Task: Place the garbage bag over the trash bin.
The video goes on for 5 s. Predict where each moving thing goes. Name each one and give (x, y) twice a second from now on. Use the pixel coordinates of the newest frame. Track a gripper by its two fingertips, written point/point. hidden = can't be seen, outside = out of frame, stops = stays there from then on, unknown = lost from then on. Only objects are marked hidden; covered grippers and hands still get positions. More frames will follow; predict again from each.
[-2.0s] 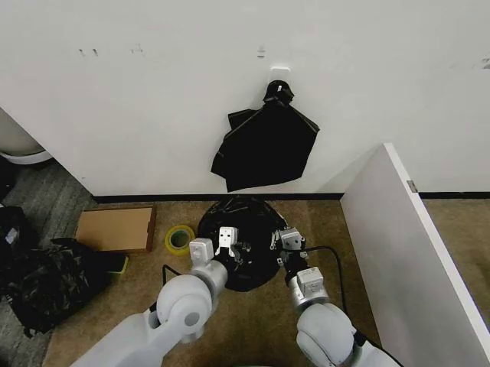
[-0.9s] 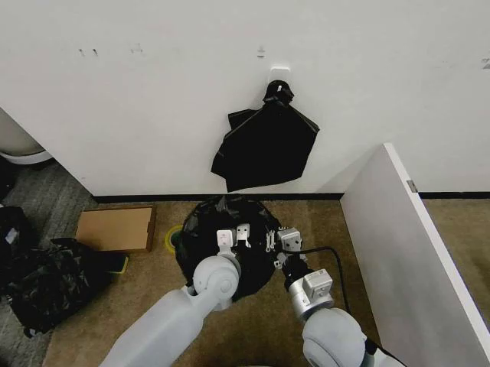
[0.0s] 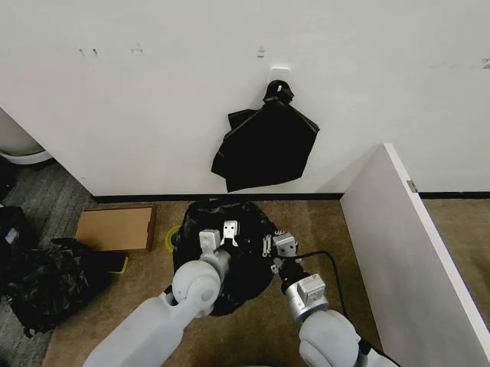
black garbage bag: (224, 256) (214, 257) (220, 250) (232, 241) (241, 235) (249, 229) (249, 230) (245, 232) (242, 234) (238, 240) (238, 235)
white trash bin: (224, 255) (214, 255) (221, 246) (234, 238) (242, 232) (250, 227) (250, 227) (248, 229) (246, 232) (241, 237) (240, 233)
robot's left gripper: (254, 233)/(254, 233) (244, 230)/(245, 230) (246, 233)/(246, 233) (243, 234)/(250, 236) (226, 235)/(240, 254) (201, 212)/(217, 235) (210, 211)/(221, 228) (209, 217)/(211, 219) (198, 213)/(198, 213) (194, 215)/(194, 215) (190, 217)/(194, 220)
robot's right gripper: (262, 222)/(261, 222) (249, 223)/(248, 223) (246, 217)/(245, 217) (277, 209)/(276, 210) (296, 200)/(296, 201) (289, 202)/(288, 202) (283, 204)/(283, 204) (283, 203)/(282, 203) (286, 207)/(285, 207) (277, 213)/(276, 213) (272, 207)/(272, 208)

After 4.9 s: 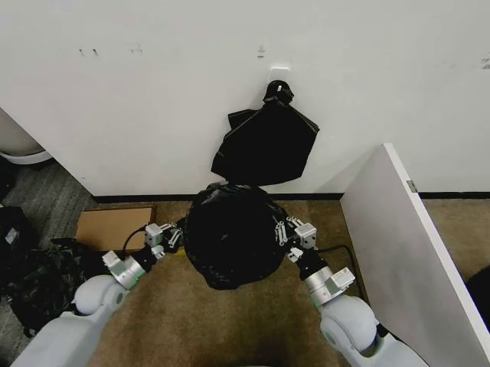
black garbage bag: (236, 235) (248, 234) (243, 234) (238, 234) (234, 235) (229, 236) (221, 240) (217, 242) (219, 242) (217, 242) (225, 238)
white trash bin: (238, 233) (248, 232) (245, 230) (242, 229) (238, 229) (234, 229) (228, 229) (226, 229) (225, 231) (224, 229) (231, 227)
robot's left gripper: (193, 217)/(196, 219) (192, 209)/(203, 222) (223, 218)/(232, 222) (241, 226)/(242, 226) (247, 218)/(247, 218) (247, 210)/(247, 211) (247, 208)/(247, 209) (251, 206)/(252, 206) (258, 223)/(258, 223) (261, 236)/(261, 236) (262, 234)/(262, 234)
robot's right gripper: (272, 207)/(272, 207) (281, 208)/(281, 209) (281, 208)/(281, 208) (269, 207)/(269, 207) (262, 208)/(262, 208) (258, 211)/(257, 211) (253, 214)/(252, 214) (250, 215)/(249, 215) (256, 211)/(255, 212) (252, 211)/(251, 212) (259, 209)/(259, 209)

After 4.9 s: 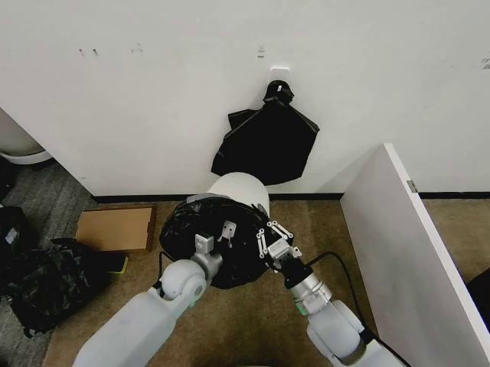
black garbage bag: (216, 240) (260, 229) (263, 239) (256, 241) (255, 242) (252, 242) (246, 244) (241, 247) (221, 264) (217, 267) (215, 267)
white trash bin: (222, 228) (268, 226) (269, 236) (258, 241) (256, 242) (253, 242) (247, 244) (241, 245) (223, 254) (219, 253) (217, 253)
robot's left gripper: (257, 230)/(257, 230) (259, 245)/(263, 253) (203, 219)/(214, 241) (204, 266)/(217, 296) (214, 265)/(222, 282) (215, 274)/(215, 274) (215, 274)/(216, 274) (152, 238)/(158, 250) (167, 220)/(171, 241) (179, 226)/(180, 235) (181, 233)/(181, 233)
robot's right gripper: (253, 210)/(253, 211) (296, 207)/(295, 207) (301, 216)/(301, 216) (298, 222)/(297, 222) (296, 222)/(296, 222) (296, 221)/(295, 221) (289, 229)/(288, 229) (283, 222)/(282, 222) (262, 233)/(261, 233) (256, 233)/(255, 234) (254, 232)/(254, 232)

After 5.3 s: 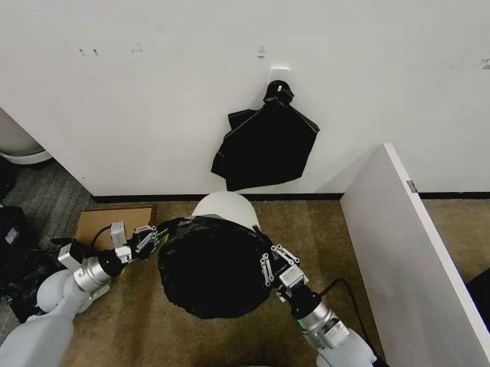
black garbage bag: (214, 266) (248, 267) (247, 269) (244, 266) stops
white trash bin: (217, 255) (248, 264) (249, 269) (245, 267) stops
robot's left gripper: (179, 222)/(179, 222) (170, 217)/(174, 220) (168, 241)/(183, 250) (177, 249)/(195, 265) (172, 248)/(191, 264) (172, 246)/(191, 263) (170, 243)/(188, 259) (137, 223)/(170, 222) (119, 238)/(160, 233) (111, 246)/(156, 238) (118, 242)/(163, 237)
robot's right gripper: (254, 232)/(253, 233) (280, 241)/(280, 241) (283, 246)/(282, 246) (280, 247)/(279, 247) (277, 252)/(276, 252) (282, 254)/(268, 253) (296, 239)/(269, 243) (327, 199)/(293, 207) (342, 208)/(305, 216) (335, 212)/(298, 222) (340, 210)/(302, 218)

